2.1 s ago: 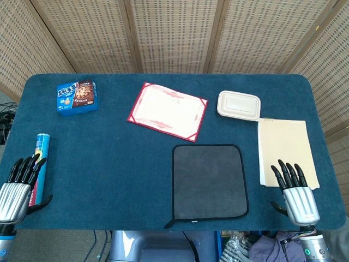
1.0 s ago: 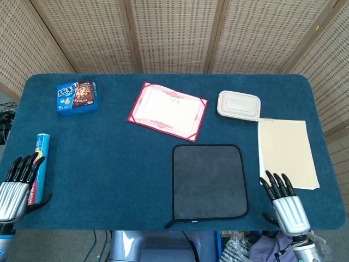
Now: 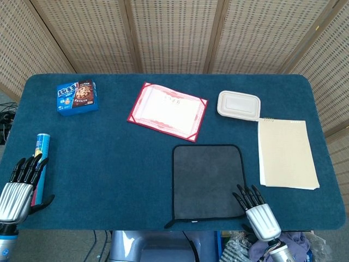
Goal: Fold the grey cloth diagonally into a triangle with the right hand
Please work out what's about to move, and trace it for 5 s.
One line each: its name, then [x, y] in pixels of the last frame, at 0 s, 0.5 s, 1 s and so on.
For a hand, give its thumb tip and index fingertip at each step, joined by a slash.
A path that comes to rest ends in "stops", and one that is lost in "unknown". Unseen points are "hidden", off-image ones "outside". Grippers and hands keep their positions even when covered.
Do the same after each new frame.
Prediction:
grey and green cloth: [209, 182] [209, 182] [209, 182] [209, 182] [208, 182] [208, 181] [208, 181] [207, 180] [204, 179] [202, 176] [200, 174]
right robot hand: [243, 225]/[233, 193] [240, 222]/[232, 191] [238, 218]/[230, 188] [237, 215]/[230, 189] [236, 211]/[235, 196] [238, 206]/[238, 196] [238, 205]/[238, 196] [233, 199]/[232, 190] [220, 183]/[219, 173] [209, 170]/[206, 160] [201, 166]/[199, 155]

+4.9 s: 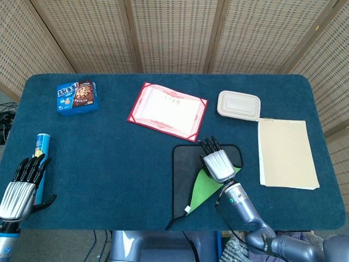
right robot hand: [203, 166]/[201, 156] [194, 164]/[192, 153] [190, 158]/[188, 147] [187, 156]/[184, 144] [184, 155]/[181, 144] [183, 154]/[181, 143] [184, 153]/[181, 141] [184, 153]/[182, 141] [187, 156]/[181, 137] [193, 155]/[185, 135] [230, 171]/[224, 143]

